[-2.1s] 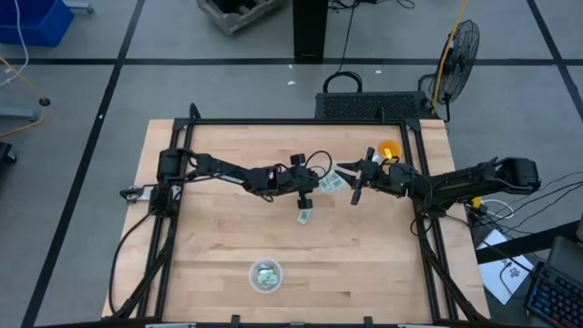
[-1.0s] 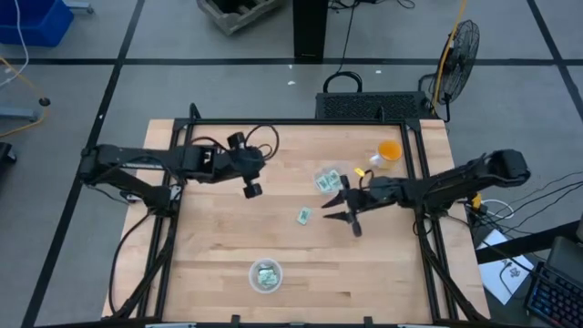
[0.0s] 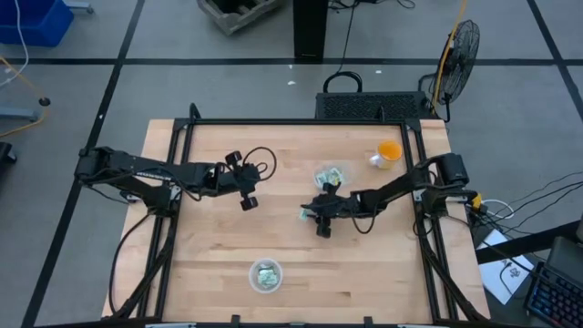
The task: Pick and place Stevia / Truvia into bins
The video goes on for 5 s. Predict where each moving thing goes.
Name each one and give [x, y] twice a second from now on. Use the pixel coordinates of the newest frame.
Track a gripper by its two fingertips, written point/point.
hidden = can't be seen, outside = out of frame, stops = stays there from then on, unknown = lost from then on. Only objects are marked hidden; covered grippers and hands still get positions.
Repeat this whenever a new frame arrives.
green sweetener packet: [304, 214] [305, 212] [303, 213] [294, 221] [285, 230] [276, 252] [271, 271] [271, 276] stops
robot's left gripper: [258, 175]/[259, 179] [258, 176]/[259, 180] [258, 176]/[259, 181] [258, 176]/[259, 181] [262, 172]/[263, 177] [260, 165]/[263, 170] [266, 162]/[268, 167] [267, 163]/[269, 167] [266, 162]/[269, 167] [237, 155]/[240, 159] [208, 159]/[210, 163]
robot's right gripper: [307, 215]/[308, 207] [307, 212]/[309, 205] [309, 212]/[310, 206] [308, 213]/[308, 212] [294, 220]/[294, 219] [280, 245]/[280, 244] [272, 270]/[272, 269] [276, 273]/[275, 270] [276, 276]/[272, 268] [312, 224]/[312, 215] [364, 212]/[363, 204]

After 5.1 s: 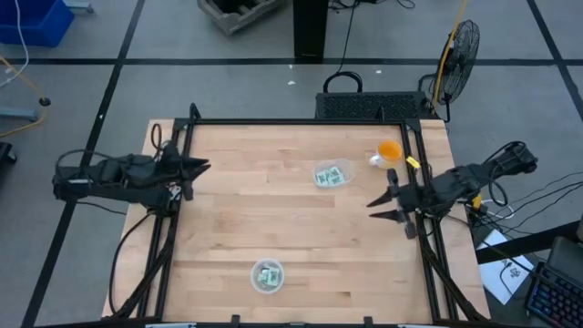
robot's left gripper: [209, 160]/[211, 165] [219, 165]/[221, 169] [215, 165]/[216, 169] [225, 173]/[226, 177] stops
robot's right gripper: [371, 214]/[368, 206] [388, 210]/[385, 203] [387, 212]/[384, 205] [380, 216]/[377, 209] [375, 221]/[372, 214] stops

